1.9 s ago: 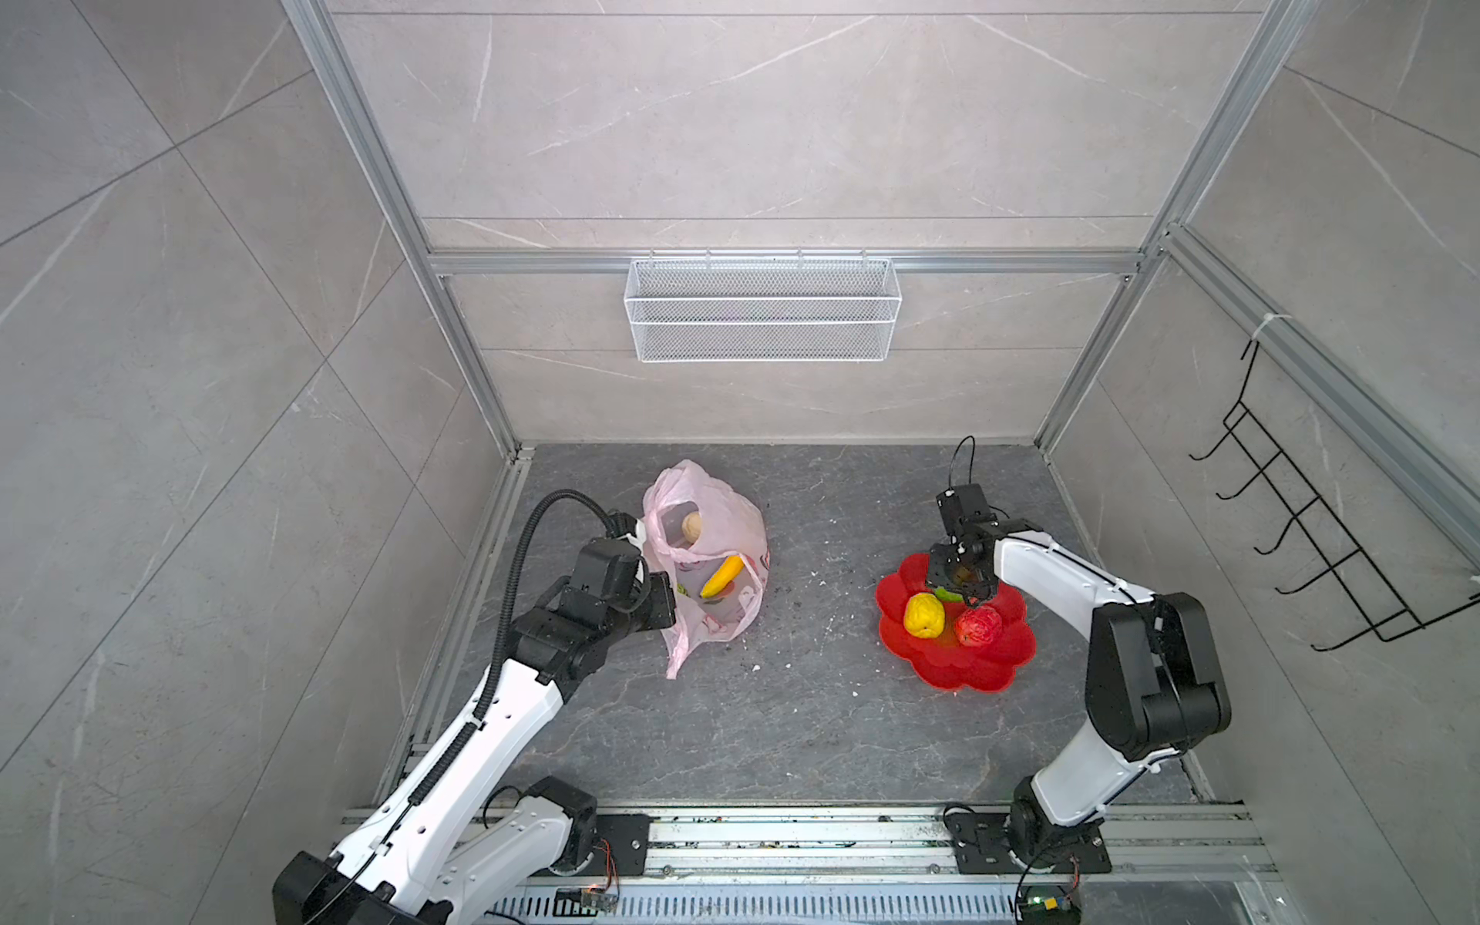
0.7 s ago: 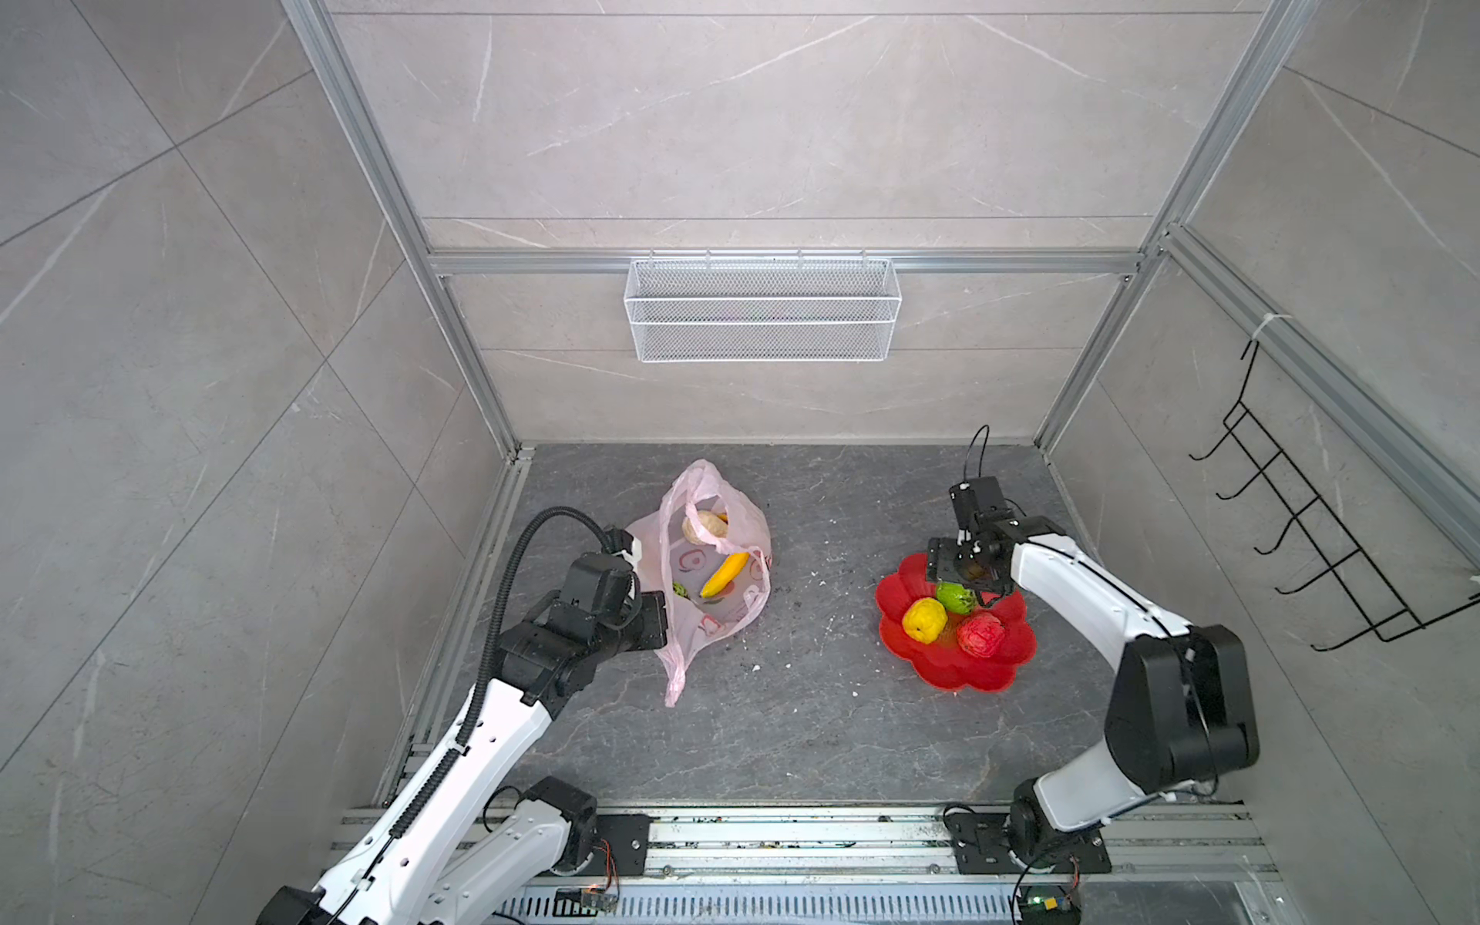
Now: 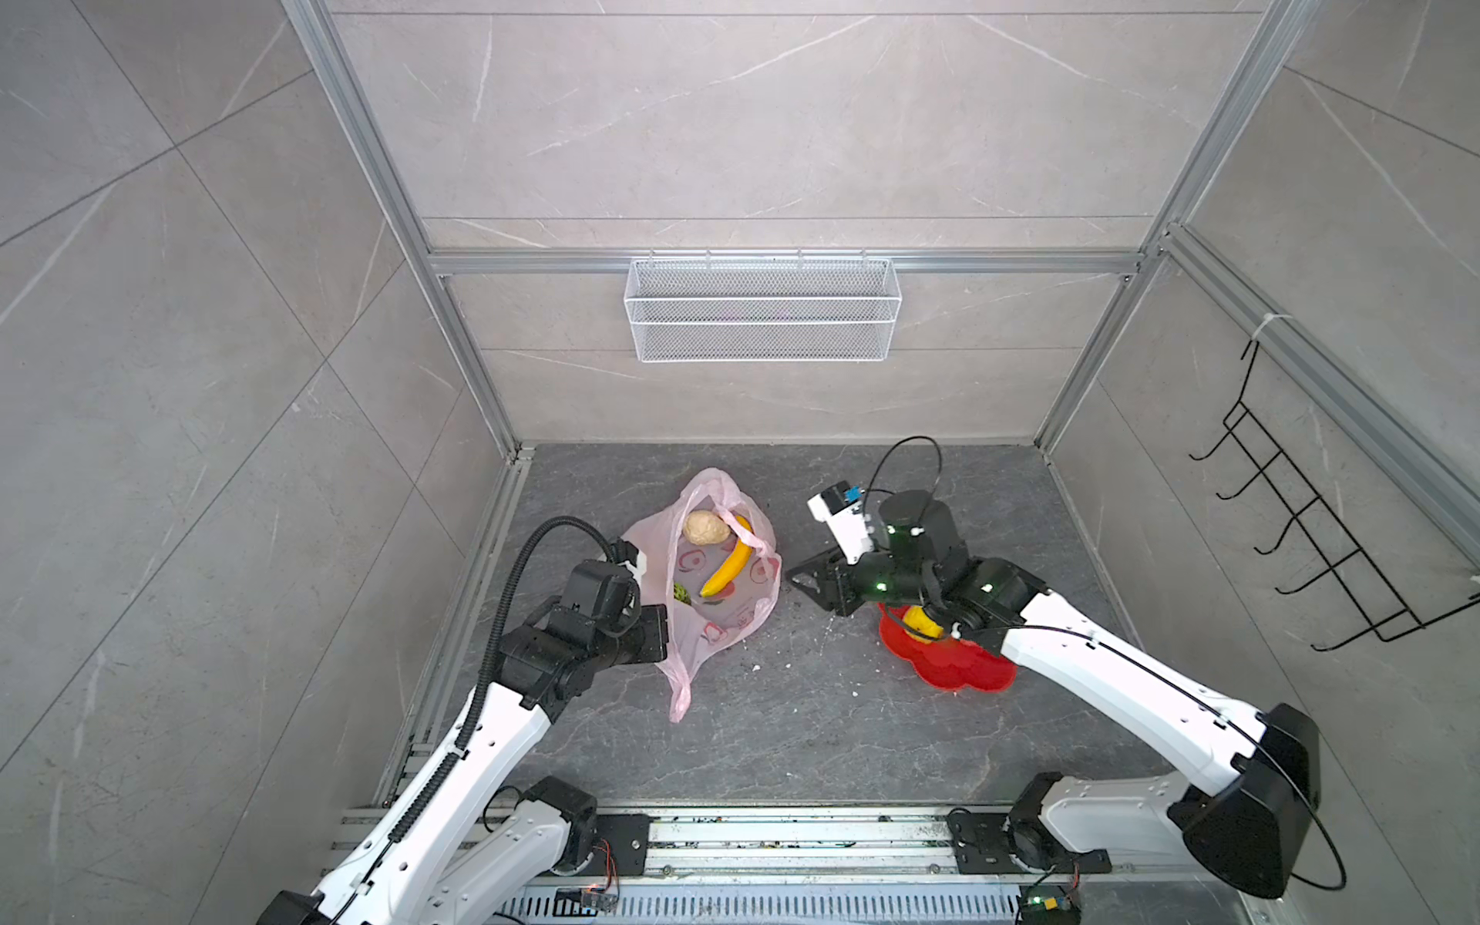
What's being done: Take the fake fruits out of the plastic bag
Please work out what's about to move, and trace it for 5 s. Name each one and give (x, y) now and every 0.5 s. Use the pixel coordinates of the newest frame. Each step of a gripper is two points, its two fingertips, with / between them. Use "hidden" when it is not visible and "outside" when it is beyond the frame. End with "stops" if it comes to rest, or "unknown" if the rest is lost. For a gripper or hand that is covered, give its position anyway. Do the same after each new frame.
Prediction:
pink plastic bag: (701, 578) (698, 578) (695, 585) (698, 592) (688, 595) (683, 600) stops
robot's left gripper: (668, 622)/(668, 622) (666, 619)/(666, 619) (653, 632)/(653, 632) (626, 647)/(626, 647) (621, 640)/(621, 640) (631, 649)/(631, 649) (639, 651)/(639, 651) (642, 663)/(642, 663) stops
robot's right gripper: (785, 577)/(799, 568) (681, 622)/(694, 612) (673, 602)/(689, 594) (687, 605)/(703, 598) (687, 607)/(706, 597) (665, 611)/(693, 596) (650, 620)/(682, 603) (638, 633)/(673, 614) (637, 637)/(675, 619) (633, 628)/(670, 615) (645, 629)/(678, 617)

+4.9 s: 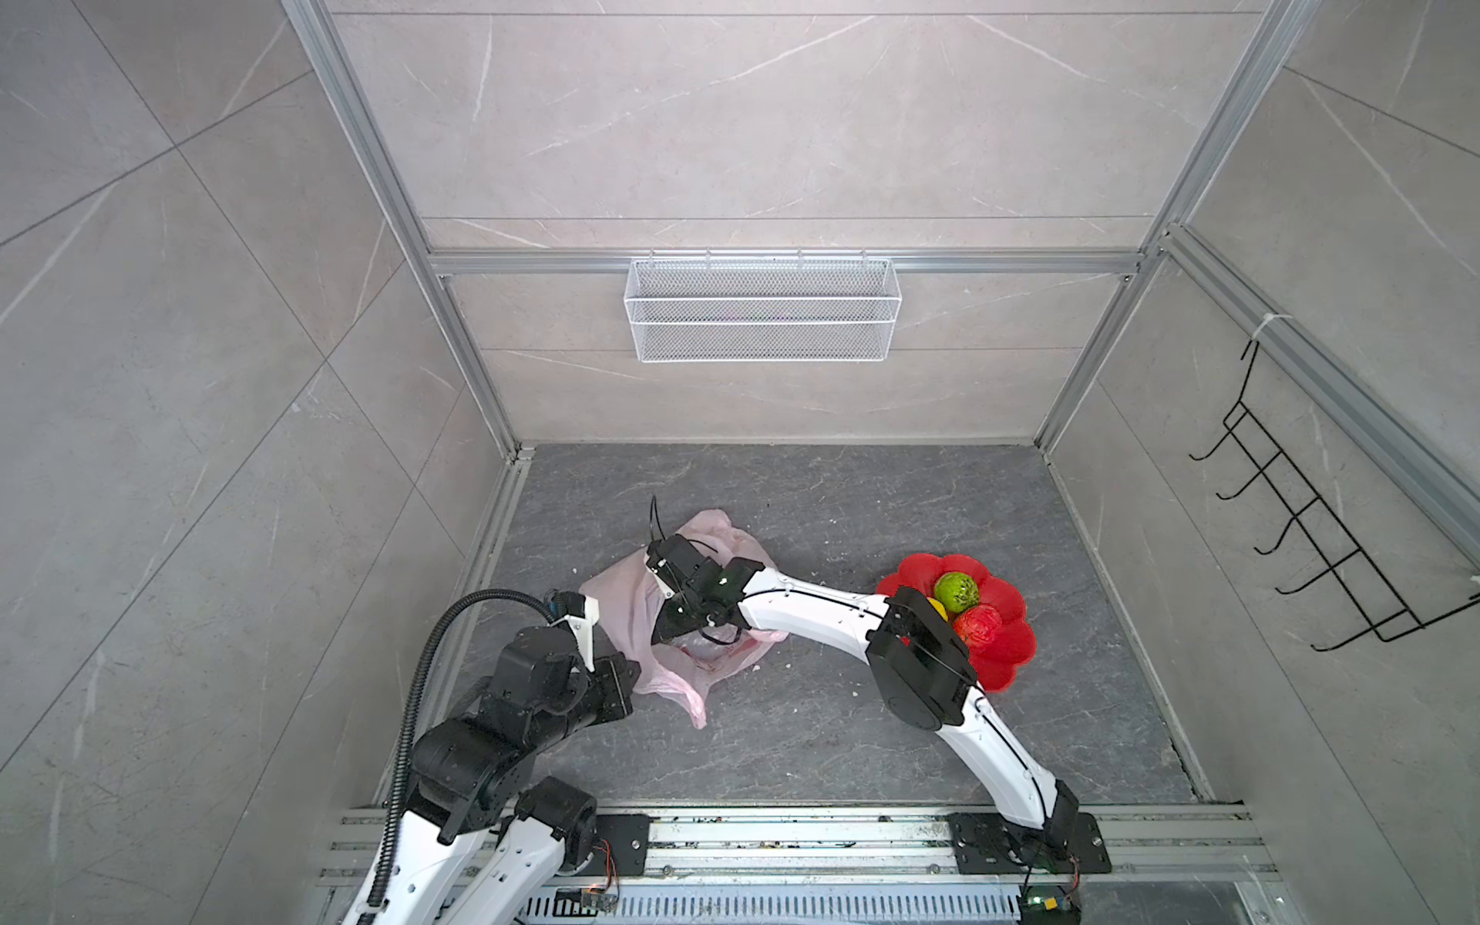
pink plastic bag: (678, 610) (686, 603) (695, 595) (701, 590) (710, 590) stops
bumpy green fruit: hidden hidden (705, 601) (731, 601) (816, 557) (909, 543) (915, 563) (921, 583) (925, 597) stops
yellow lemon: (925, 620) hidden hidden (925, 620) (925, 620) (925, 620) (926, 622) (927, 623) (930, 629) (938, 641) (941, 645)
robot's left gripper: (646, 664)/(647, 664) (658, 632)/(658, 632) (665, 598)/(666, 598) (665, 589)/(665, 589) (672, 578)/(672, 578) (672, 575)/(672, 575) (669, 574)/(669, 574) (668, 578)/(668, 578) (668, 577)/(669, 577) (667, 576)/(667, 576) (662, 614)/(662, 614)
robot's right gripper: (640, 628)/(673, 617) (663, 616)/(695, 603) (685, 618)/(718, 601) (726, 614)/(758, 593) (809, 566)/(846, 549) (897, 547)/(936, 544) (895, 559)/(931, 559) (901, 573)/(937, 573) (905, 584)/(942, 585) (903, 586)/(948, 586) (884, 556)/(922, 555)

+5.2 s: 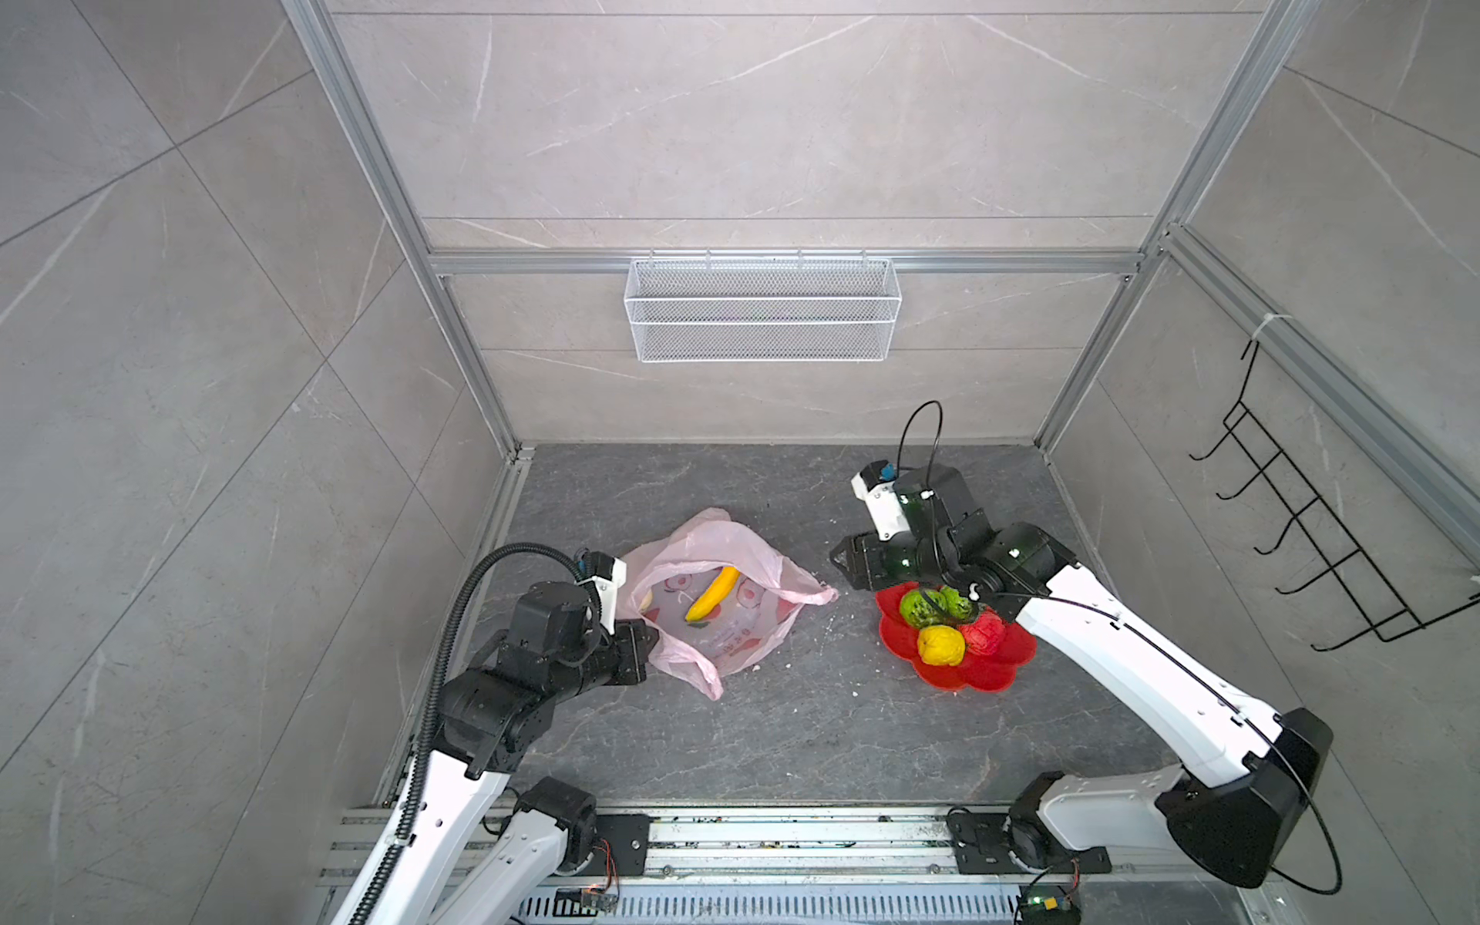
pink plastic bag: (717, 599) (705, 606) (703, 606) (701, 594) (700, 595) (687, 606) (687, 610) (690, 609) (694, 608) (698, 594) (698, 597)
robot's left gripper: (662, 631)/(662, 631) (666, 652)/(666, 652) (660, 652)/(660, 652) (652, 618)/(653, 618) (649, 608)/(659, 608) (634, 570)/(672, 571) (652, 583)/(688, 589) (672, 608)/(688, 611) (669, 582)/(669, 582) (668, 549)/(668, 549) (671, 554)/(671, 554)
robot's right gripper: (832, 557)/(865, 548) (722, 618)/(746, 601) (685, 637)/(706, 624) (681, 611)/(702, 605) (696, 612)/(718, 608) (698, 607)/(720, 604) (705, 599)/(728, 597) (705, 597)/(727, 595) (719, 611)/(741, 610) stops

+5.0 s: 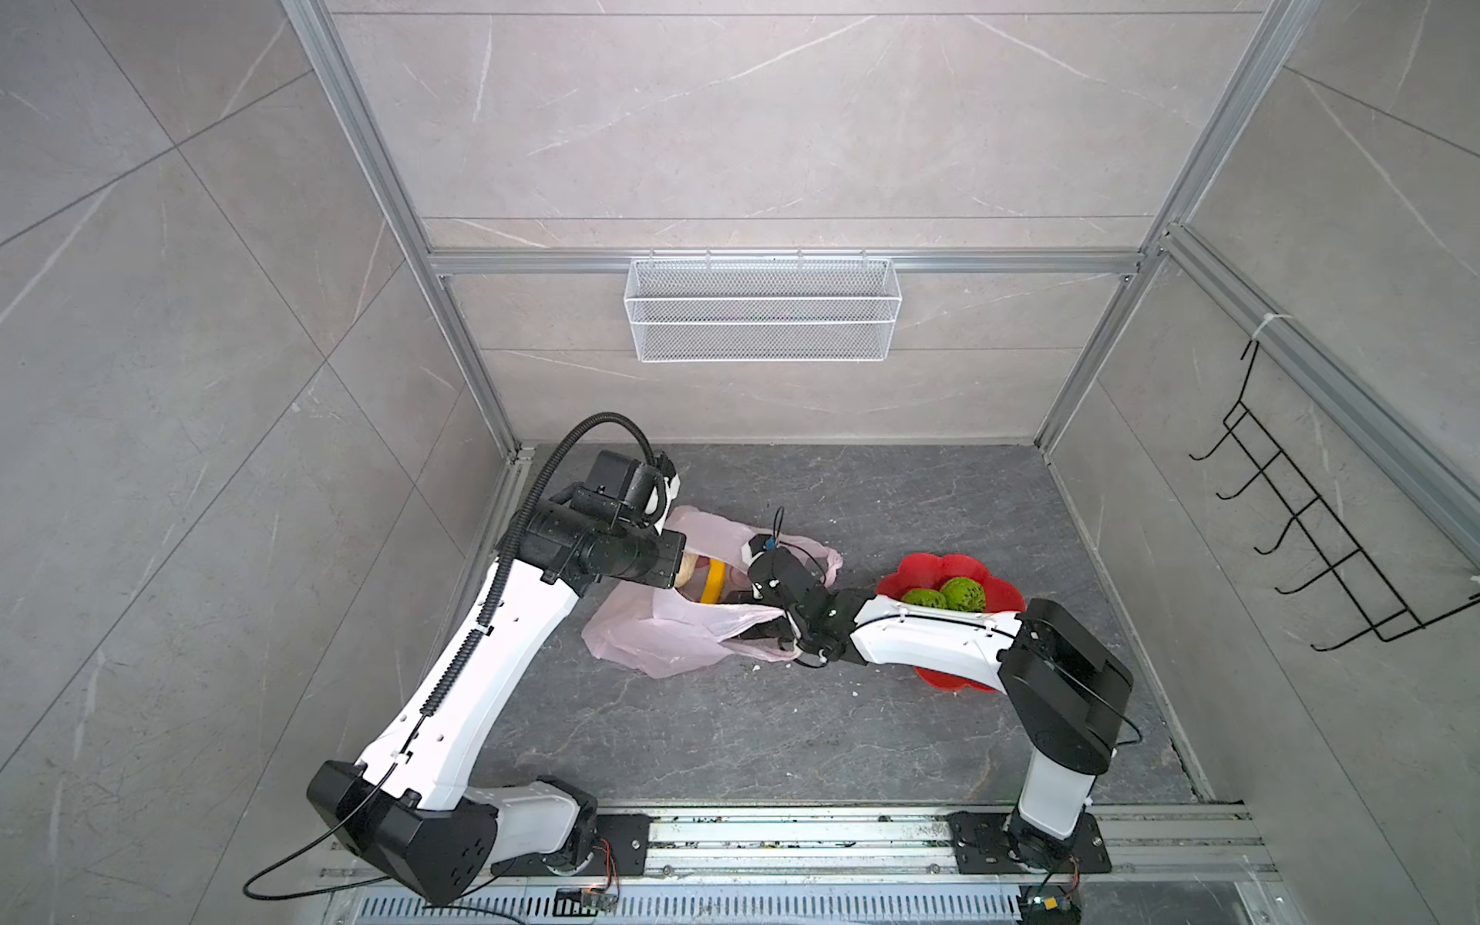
pink plastic bag: (698, 597) (698, 599) (689, 580) (683, 602) (681, 615) (682, 623) (682, 626) (682, 625) (682, 621) stops
yellow banana: (712, 583) (710, 587) (708, 553) (716, 581) (721, 589) (723, 585) (724, 583) (724, 583) (721, 583) hidden hidden
robot's left gripper: (671, 554)/(671, 554) (672, 568)/(693, 571) (689, 502)/(690, 502) (689, 553)/(689, 553) (678, 599)/(678, 599) (676, 617)/(676, 617) (678, 612)/(678, 612) (680, 613)/(680, 613) (684, 615)/(684, 615) (687, 615)/(687, 615) (675, 598)/(675, 598)
robot's right gripper: (717, 612)/(740, 611) (714, 620)/(737, 619) (706, 619)/(728, 617) (699, 629)/(721, 626) (694, 641)/(721, 635) (663, 620)/(703, 614) (661, 623)/(707, 621) (660, 620)/(708, 621) (657, 618)/(704, 620) (660, 614)/(699, 617) (682, 621)/(715, 623)

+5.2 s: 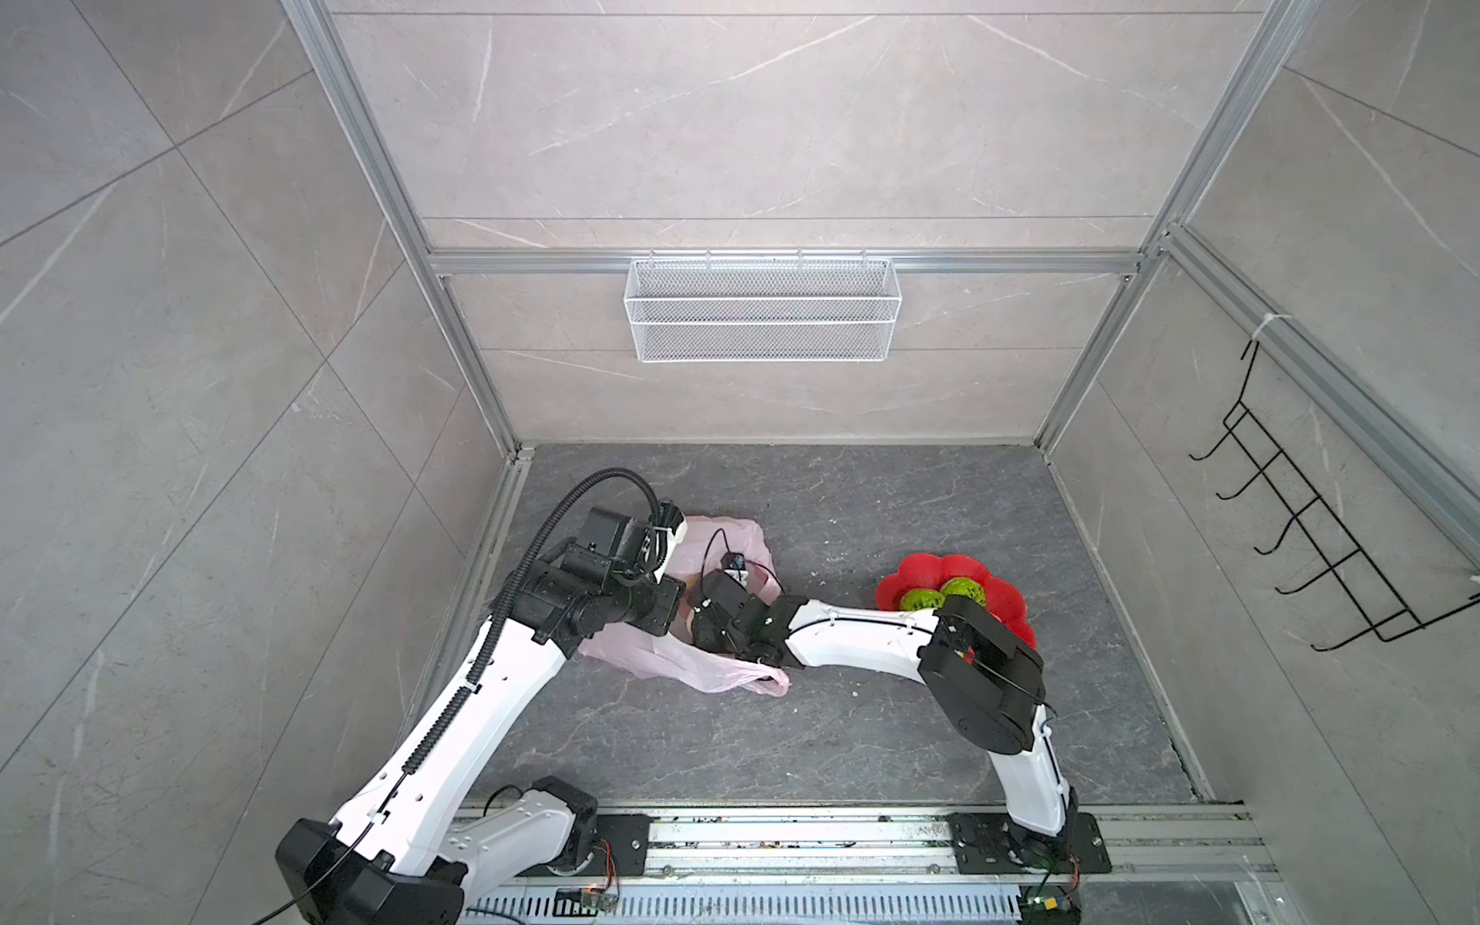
round beige fruit: (701, 620) (710, 617) (718, 615) (724, 613) (733, 620) (742, 627) (752, 641) (765, 636) (782, 636) (832, 629) (930, 573)
robot's left gripper: (677, 592)/(677, 592) (687, 597)/(687, 597) (686, 590)/(686, 590) (691, 574)/(691, 574) (688, 562)/(688, 562) (685, 552)/(685, 552) (677, 548)/(677, 548) (685, 568)/(685, 568) (680, 560)/(680, 560) (671, 552)/(671, 552) (671, 552)/(672, 552)
robot's right gripper: (695, 626)/(727, 627) (703, 621)/(733, 620) (711, 620)/(741, 618) (715, 623)/(744, 619) (715, 626)/(744, 620) (721, 643)/(749, 634) (742, 664)/(770, 652) (757, 655)/(785, 643) (775, 658)/(803, 643) (826, 646)/(855, 632) (916, 580)/(950, 581)

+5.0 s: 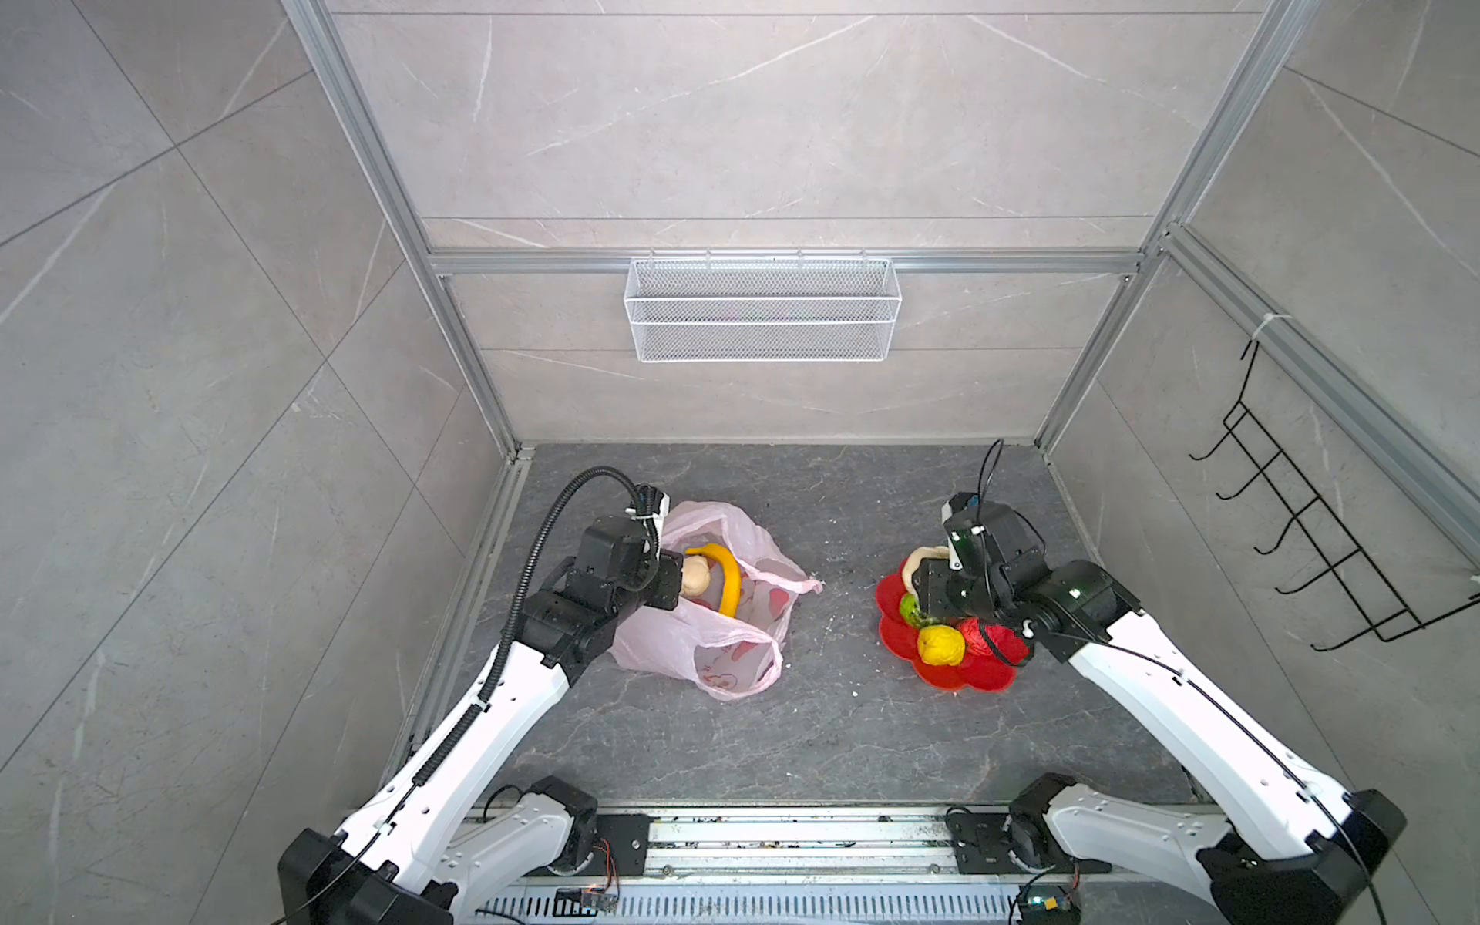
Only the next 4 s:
robot's left gripper: (671, 552)/(672, 552) (675, 553)/(675, 553) (678, 554)/(678, 554) (683, 555)/(683, 555) (689, 558)/(690, 558) (707, 561)/(709, 562) (704, 577)/(707, 578) (696, 605)/(698, 606) (692, 597)/(694, 598)
robot's right gripper: (916, 580)/(950, 581) (928, 561)/(959, 568) (930, 558)/(958, 569) (927, 565)/(954, 578) (921, 565)/(955, 582) (930, 545)/(976, 564) (845, 573)/(880, 569) (756, 612)/(780, 596) (710, 640)/(731, 629)

